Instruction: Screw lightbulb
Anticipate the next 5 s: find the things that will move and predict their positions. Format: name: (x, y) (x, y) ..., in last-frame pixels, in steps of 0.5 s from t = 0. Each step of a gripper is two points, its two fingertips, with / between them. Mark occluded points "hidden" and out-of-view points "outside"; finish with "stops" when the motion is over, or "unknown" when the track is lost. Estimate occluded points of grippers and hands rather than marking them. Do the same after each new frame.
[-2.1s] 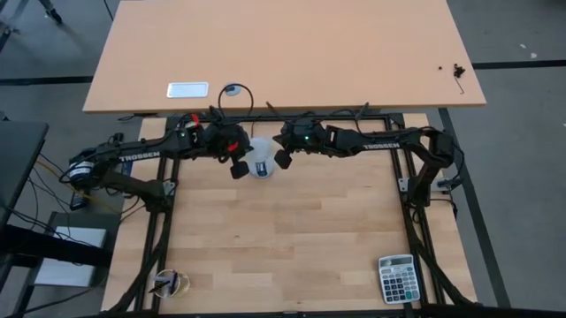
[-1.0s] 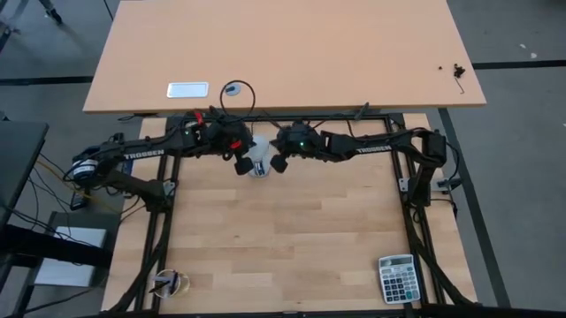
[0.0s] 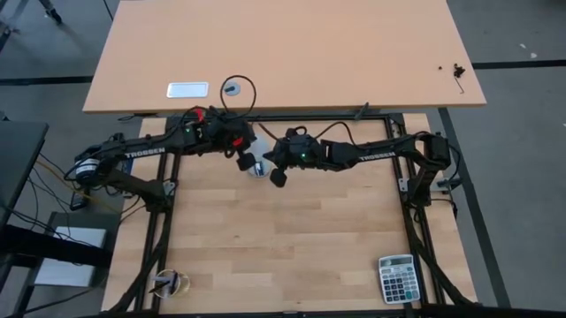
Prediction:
robot's right gripper: (264, 155)/(264, 154) (265, 154)/(265, 154) (265, 150)/(265, 150) (262, 153)/(262, 153) (266, 148)/(266, 147) (271, 136)/(271, 136) (263, 154)/(263, 153) (266, 144)/(266, 144) (272, 135)/(272, 135) (263, 151)/(264, 151) (271, 137)/(272, 137)

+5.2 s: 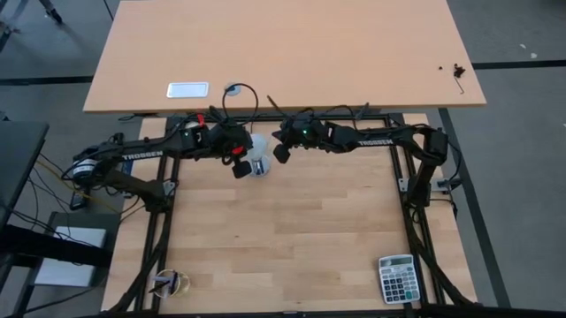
robot's left gripper: (251, 147)/(251, 147) (253, 141)/(253, 141) (246, 137)/(246, 137) (246, 140)/(246, 140) (248, 143)/(248, 143) (250, 146)/(250, 146) (248, 144)/(248, 144) (247, 138)/(247, 138) (251, 143)/(251, 143) (255, 149)/(255, 149) (250, 134)/(250, 134)
robot's right gripper: (272, 135)/(273, 134) (264, 148)/(265, 148) (263, 154)/(263, 153) (262, 153)/(263, 153) (265, 146)/(265, 146) (269, 137)/(269, 137) (271, 135)/(272, 135) (264, 153)/(264, 152) (267, 146)/(267, 146) (275, 133)/(275, 133) (268, 152)/(268, 151)

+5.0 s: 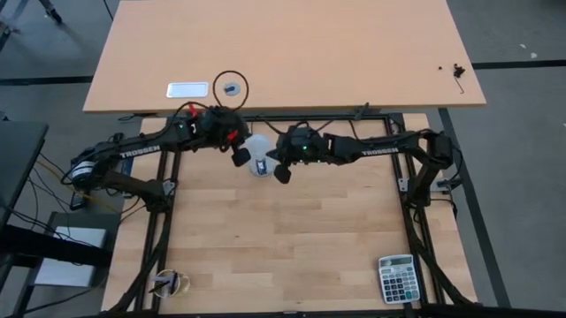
robot's left gripper: (250, 134)/(250, 134) (250, 139)/(250, 139) (254, 146)/(254, 146) (250, 137)/(250, 137) (247, 136)/(247, 136) (248, 143)/(248, 143) (250, 147)/(250, 147) (250, 132)/(250, 132) (251, 136)/(251, 136) (249, 142)/(249, 142) (251, 152)/(251, 152)
robot's right gripper: (268, 153)/(268, 153) (268, 149)/(268, 149) (273, 135)/(273, 135) (268, 147)/(268, 146) (266, 150)/(266, 149) (270, 138)/(270, 138) (273, 130)/(274, 130) (270, 150)/(270, 150) (267, 154)/(267, 153) (270, 144)/(270, 143) (272, 138)/(272, 138)

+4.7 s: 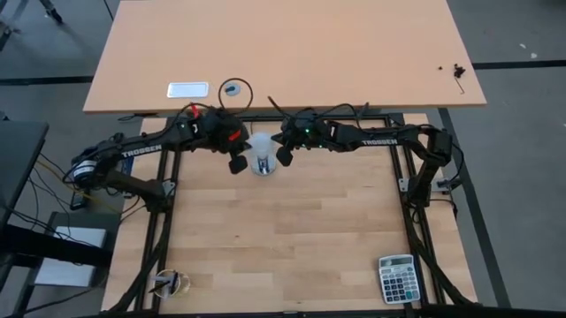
white light bulb: (260, 146) (260, 147) (260, 147) (260, 147) (260, 147) (260, 143) (261, 139) (274, 143) (290, 150) (335, 169) (360, 199)
robot's left gripper: (251, 148)/(251, 148) (252, 147)/(252, 147) (252, 144)/(252, 144) (252, 140)/(252, 140) (250, 140)/(250, 140) (250, 141)/(250, 141) (251, 132)/(251, 132) (244, 119)/(244, 119) stops
robot's right gripper: (271, 139)/(272, 139) (271, 138)/(272, 137) (281, 137)/(284, 132) (271, 161)/(275, 152) (257, 158)/(264, 145) (256, 155)/(262, 144) (256, 149)/(262, 138) (273, 144)/(279, 134) (287, 149)/(296, 142) (294, 156)/(303, 149) (306, 158)/(311, 152)

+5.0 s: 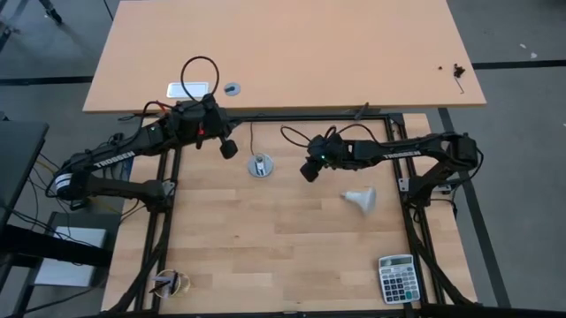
white light bulb: (360, 199) (336, 215) (311, 195) (321, 172) (343, 172) (337, 191) (332, 210) (332, 207) (334, 189) (337, 171) (352, 181)
robot's left gripper: (242, 119)/(242, 119) (243, 118)/(243, 118) (243, 117)/(243, 117) (243, 118)/(243, 118) (242, 119)/(242, 119) (242, 119)/(242, 119) (242, 119)/(242, 119) (242, 119)/(242, 119) (243, 117)/(243, 117) (235, 119)/(235, 119) (227, 137)/(227, 137)
robot's right gripper: (306, 158)/(311, 152) (303, 162)/(303, 161) (303, 178)/(303, 178) (324, 183)/(324, 183) (341, 187)/(341, 187) (351, 184)/(351, 184) (357, 191)/(357, 191) (353, 179)/(353, 179) (350, 175)/(350, 174) stops

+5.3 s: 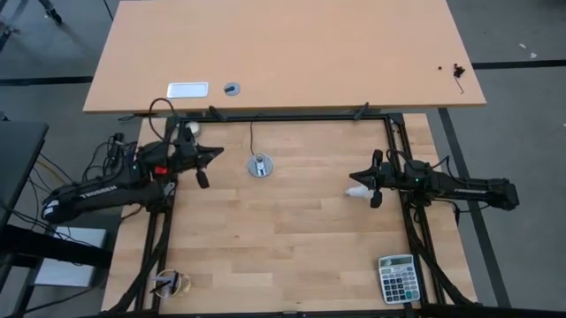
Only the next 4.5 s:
white light bulb: (363, 192) (350, 213) (327, 209) (311, 194) (318, 174) (337, 168) (355, 178) (360, 200) (346, 216) (331, 218)
robot's left gripper: (223, 148)/(223, 148) (218, 158)/(218, 158) (218, 163)/(218, 163) stops

